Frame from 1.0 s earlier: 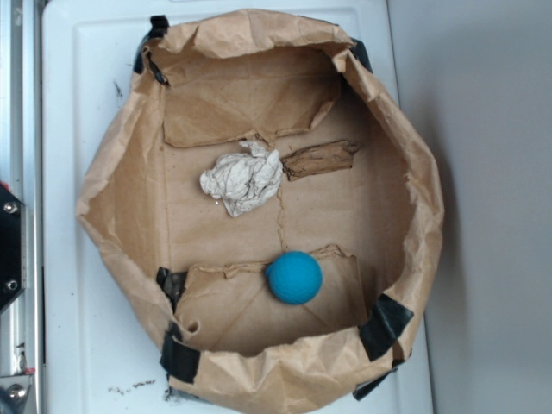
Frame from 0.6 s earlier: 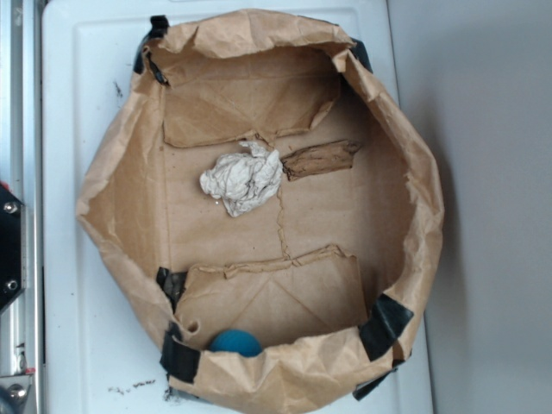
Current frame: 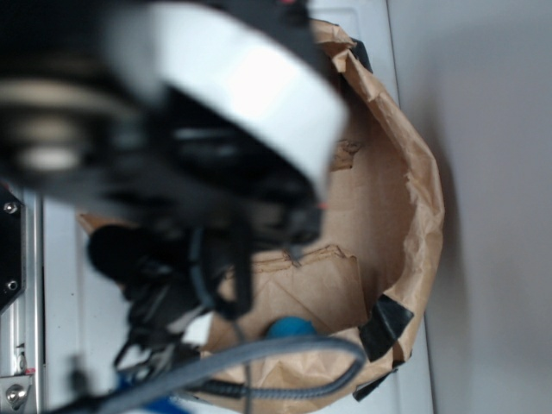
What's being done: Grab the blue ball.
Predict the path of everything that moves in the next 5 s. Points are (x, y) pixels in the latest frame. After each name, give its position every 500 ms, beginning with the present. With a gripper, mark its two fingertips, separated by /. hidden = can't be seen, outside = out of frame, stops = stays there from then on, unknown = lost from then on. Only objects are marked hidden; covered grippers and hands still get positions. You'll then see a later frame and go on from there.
blue ball: (292, 342) (292, 334) (292, 326) (299, 329) (289, 332) (282, 337) (282, 339) (283, 339) (285, 330) (285, 330) hidden
black robot gripper: (177, 298)/(254, 220) (194, 276)/(280, 209) (211, 254)/(306, 198) (216, 257)/(310, 203) (231, 291)/(323, 237) (244, 295)/(331, 243) (247, 249)/(329, 201) (247, 225)/(327, 182) (233, 293)/(323, 250) (254, 323)/(341, 289) (259, 321)/(342, 287)

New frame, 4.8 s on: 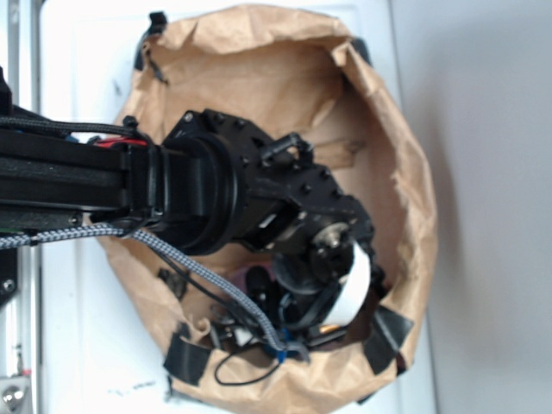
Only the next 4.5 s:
blue ball: hidden (292, 326) (297, 299) (305, 292) (313, 285) hidden hidden hidden (296, 228) hidden
black robot gripper: (254, 323)/(341, 289) (265, 316)/(344, 285) (276, 263)/(345, 220) (258, 261)/(334, 216) (240, 259)/(323, 213) (257, 272)/(336, 229) (298, 293)/(364, 260) (309, 287)/(361, 257) (282, 253)/(332, 224) (254, 216)/(306, 185)

